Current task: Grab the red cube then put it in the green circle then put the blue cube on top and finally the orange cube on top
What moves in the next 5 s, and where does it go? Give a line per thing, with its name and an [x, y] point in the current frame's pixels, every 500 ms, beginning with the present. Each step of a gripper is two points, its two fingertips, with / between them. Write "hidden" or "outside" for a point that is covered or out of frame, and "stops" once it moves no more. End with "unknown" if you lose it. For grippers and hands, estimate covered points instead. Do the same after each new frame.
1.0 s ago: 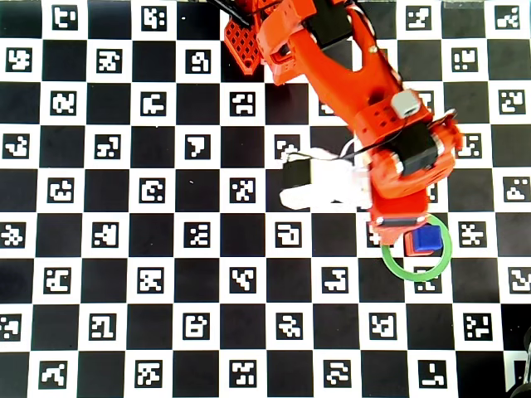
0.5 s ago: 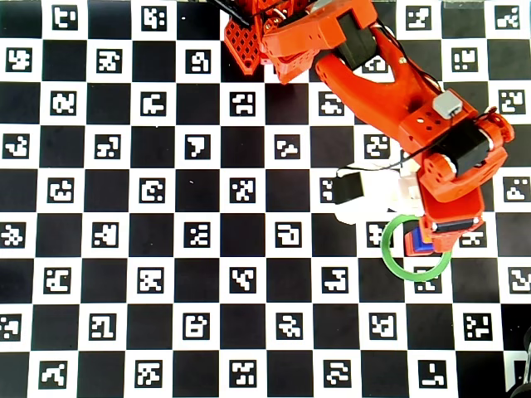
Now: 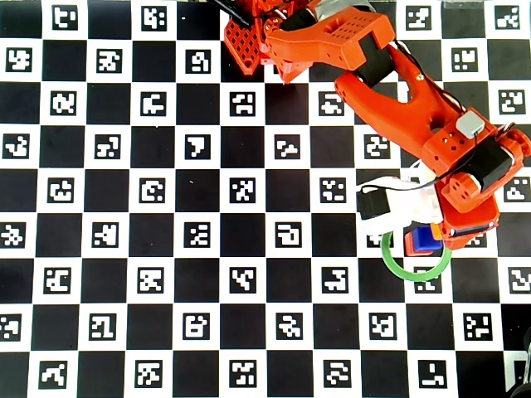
orange cube: [446, 226] [443, 226] [438, 230] [435, 233] stops
red robot gripper: [442, 216]/[449, 241] [440, 216]/[446, 241] [435, 220]/[440, 245] [433, 222]/[437, 247] [433, 223]/[436, 248] [433, 223]/[435, 258] [432, 222]/[433, 284] [429, 214]/[434, 283] [417, 202]/[423, 256] [363, 182]/[365, 190] [309, 167]/[314, 172]

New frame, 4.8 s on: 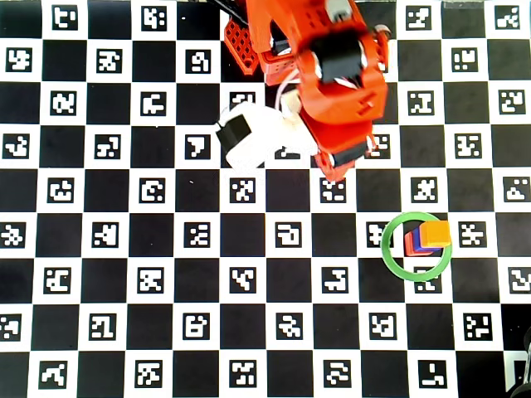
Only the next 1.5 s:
red robot gripper: [329, 173]/[334, 180] [278, 158]/[285, 159] [277, 153]/[283, 155] [275, 149]/[280, 150]

